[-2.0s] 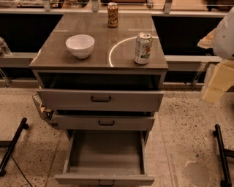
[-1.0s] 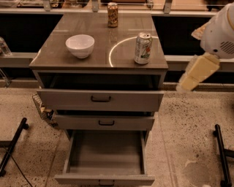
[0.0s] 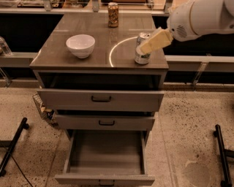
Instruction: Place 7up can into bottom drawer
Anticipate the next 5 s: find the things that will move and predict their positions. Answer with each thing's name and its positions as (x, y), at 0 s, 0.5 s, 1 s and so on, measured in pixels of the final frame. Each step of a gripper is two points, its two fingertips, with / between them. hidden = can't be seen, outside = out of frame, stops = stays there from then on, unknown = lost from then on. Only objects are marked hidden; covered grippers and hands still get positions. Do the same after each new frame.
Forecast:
robot gripper with yellow fingers: (137, 51)/(166, 11) (133, 40)/(165, 6) (133, 36)/(167, 7) (135, 36)/(170, 9) (135, 39)/(170, 13) (133, 44)/(166, 18) (127, 47)/(157, 23) (128, 49)/(156, 26) (128, 51)/(155, 30) (130, 48)/(148, 33) (133, 42)/(141, 34)

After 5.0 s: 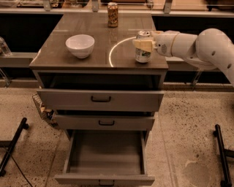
white and green 7up can: (144, 47) (149, 47) (156, 50) (167, 62) (163, 80) (159, 100) (157, 110) (142, 119) (137, 126) (136, 132) (136, 138)
robot gripper with yellow fingers: (133, 42)/(141, 34) (139, 43)/(147, 34) (146, 47)/(154, 36) (158, 60)/(166, 47) (154, 78)/(162, 64) (151, 100)/(157, 85) (151, 111)/(155, 95) (135, 122)/(140, 106) (130, 130)/(134, 114) (130, 137)/(133, 121) (129, 143)/(132, 127)

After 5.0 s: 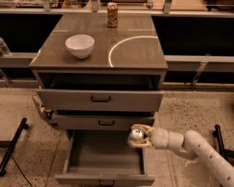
white and green 7up can: (136, 138) (133, 147) (128, 152) (123, 155) (119, 155) (117, 154) (115, 152) (114, 150) (111, 150) (112, 151) (113, 152)
robot gripper with yellow fingers: (129, 143)/(132, 127) (126, 153)/(129, 138) (121, 159)/(123, 144) (117, 161)/(119, 148) (113, 161)/(115, 149) (111, 160)/(113, 148) (109, 157)/(112, 145) (108, 155)/(110, 144) (106, 155)/(107, 144) (107, 158)/(109, 139) (109, 163)/(113, 134)

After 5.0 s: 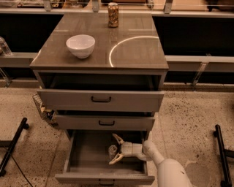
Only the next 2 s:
robot gripper with yellow fingers: (109, 163)/(113, 134) (114, 165)/(118, 135) (117, 165)/(122, 134) (124, 168)/(128, 135) (130, 171)/(135, 137)

